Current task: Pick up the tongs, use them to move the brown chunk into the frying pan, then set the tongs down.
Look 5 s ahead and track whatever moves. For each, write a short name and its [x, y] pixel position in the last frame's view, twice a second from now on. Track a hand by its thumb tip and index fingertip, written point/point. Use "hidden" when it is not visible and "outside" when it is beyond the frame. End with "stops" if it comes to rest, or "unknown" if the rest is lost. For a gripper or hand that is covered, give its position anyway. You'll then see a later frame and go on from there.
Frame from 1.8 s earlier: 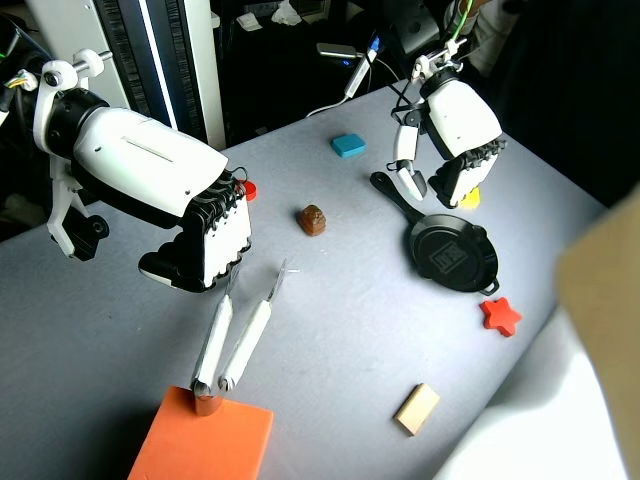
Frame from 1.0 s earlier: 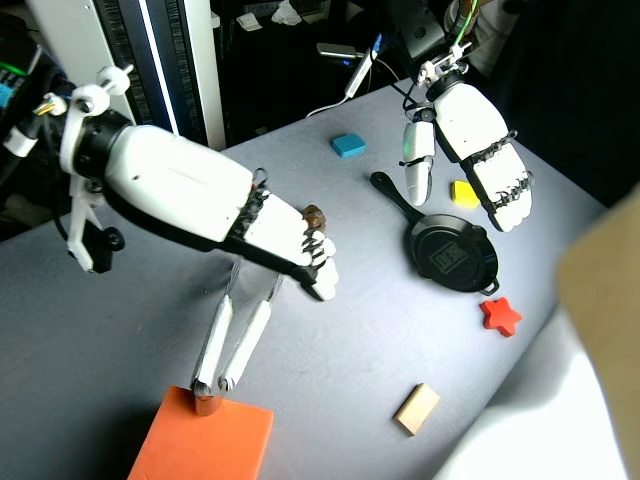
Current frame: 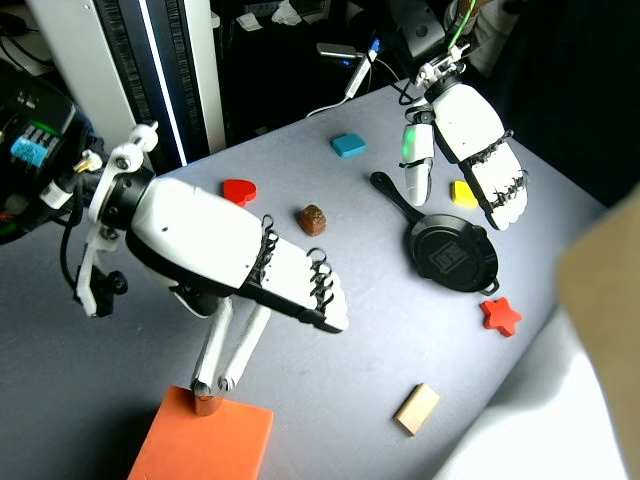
left robot hand: [207, 306]/[335, 288] [208, 308]/[333, 294] [202, 310]/[325, 297] [204, 308]/[322, 301] [205, 311]/[320, 310] [207, 315]/[318, 320] [208, 320]/[316, 330] [204, 326]/[299, 334] [201, 332]/[288, 340] [202, 332]/[288, 340] [202, 331]/[280, 340]
right robot hand: [417, 203]/[501, 228] [415, 204]/[496, 227] [415, 202]/[493, 226] [412, 203]/[490, 228] stops

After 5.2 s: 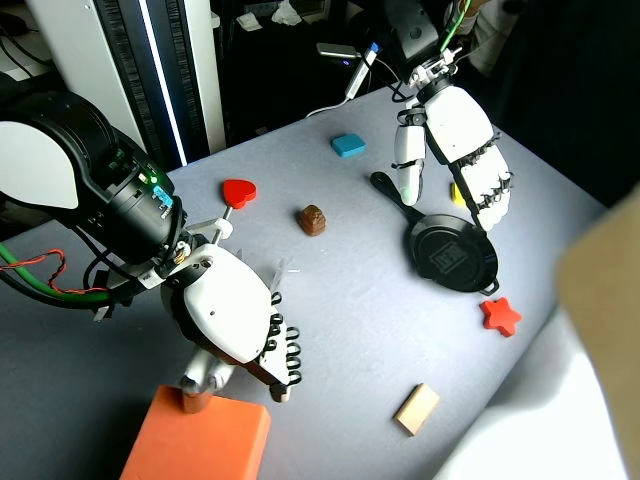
metal tongs with white handles: [227, 335] [217, 333] [214, 328] [211, 324] [222, 311] [234, 298] [245, 285] [254, 249] [267, 225] [270, 216] [259, 211]
left robot hand: [202, 330]/[275, 340] [202, 326]/[250, 332] [202, 320]/[244, 329] [202, 315]/[239, 326] [214, 302]/[250, 317] [225, 289]/[260, 307] [237, 276]/[271, 298] [247, 237]/[276, 262] [260, 213]/[287, 238] [262, 205]/[288, 230] [252, 200]/[277, 225]
right robot hand: [409, 204]/[487, 230] [408, 206]/[483, 232] [410, 206]/[485, 232] [411, 206]/[487, 231] [412, 206]/[488, 230] [412, 206]/[489, 230] [413, 206]/[490, 229] [422, 207]/[496, 228] [432, 209]/[507, 227] [438, 209]/[512, 227] [440, 210]/[513, 227]

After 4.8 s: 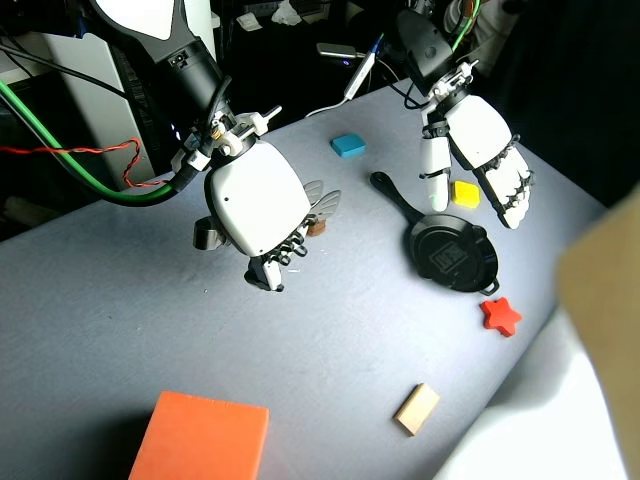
metal tongs with white handles: [265, 215] [250, 205] [249, 209] [250, 215] [252, 222] [253, 225] [255, 228] [257, 230] [256, 233] [254, 235] [256, 240]
left robot hand: [258, 204]/[283, 229] [243, 193]/[269, 218] [241, 197]/[267, 222] [242, 203]/[270, 229] [244, 209]/[274, 236] [245, 212]/[276, 239] [246, 214]/[278, 241] [248, 217]/[280, 243] [247, 218]/[279, 244] [246, 221]/[278, 247] [248, 226]/[280, 252]

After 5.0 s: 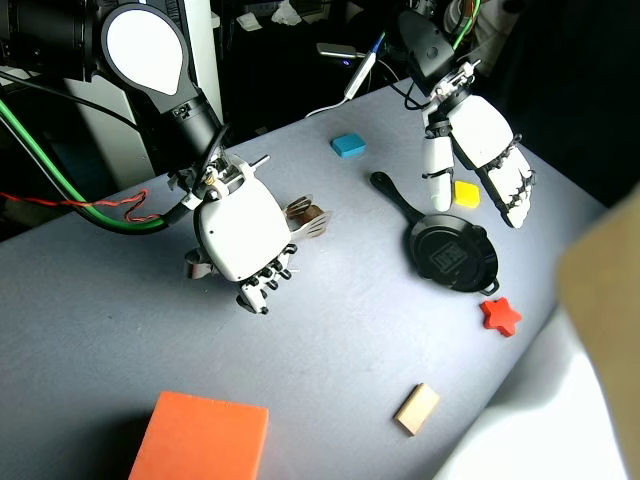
metal tongs with white handles: [256, 240] [256, 240] [256, 240] [256, 239] [256, 239] [258, 236] [264, 234] [281, 242] [319, 257] [371, 267] [409, 272]
brown chunk: [312, 220] [310, 218] [310, 218] [310, 218] [310, 218] [310, 218] [316, 218] [334, 223] [368, 233] [395, 238] hidden
left robot hand: [248, 226]/[280, 252] [248, 226]/[280, 252] [248, 226]/[278, 250] [249, 226]/[275, 249] [249, 226]/[273, 247] [251, 223]/[274, 244] [257, 222]/[281, 243] [273, 230]/[299, 251] [310, 245]/[337, 263] [363, 255]/[388, 271] [401, 260]/[426, 275]
right robot hand: [442, 210]/[517, 226] [442, 210]/[516, 226] [442, 210]/[516, 226] [442, 210]/[516, 226] [442, 210]/[516, 226] [442, 210]/[516, 226] [441, 210]/[515, 226] [450, 211]/[524, 226] [473, 212]/[544, 225] [492, 207]/[558, 217] [495, 199]/[561, 208]

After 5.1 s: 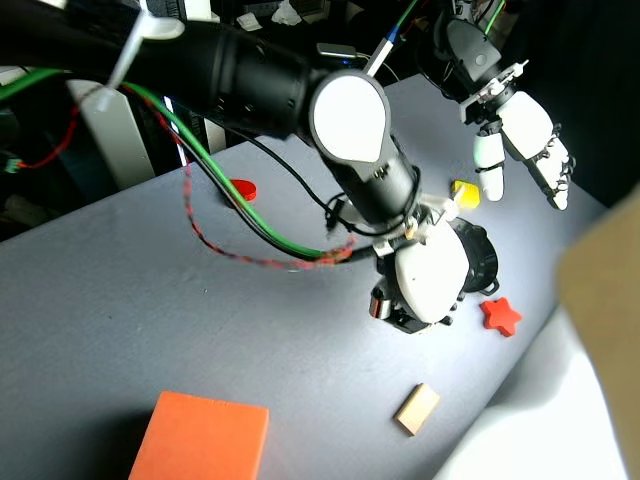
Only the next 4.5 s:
metal tongs with white handles: [417, 274] [417, 283] [409, 280] [396, 277] [339, 270] [307, 272] [298, 273] stops
left robot hand: [409, 262]/[434, 277] [409, 271]/[436, 288] [400, 268]/[429, 286] [387, 265]/[422, 284] [330, 259]/[365, 280] [298, 261]/[336, 284] [284, 265]/[332, 288] [273, 274]/[333, 295] [260, 271]/[316, 289] [252, 262]/[299, 281]
right robot hand: [494, 199]/[561, 208] [493, 200]/[559, 210] [491, 202]/[557, 213] [478, 209]/[546, 225] [446, 212]/[515, 235] [423, 214]/[495, 242] [417, 214]/[489, 243] [416, 214]/[489, 244] [403, 214]/[470, 250] [390, 215]/[451, 256]

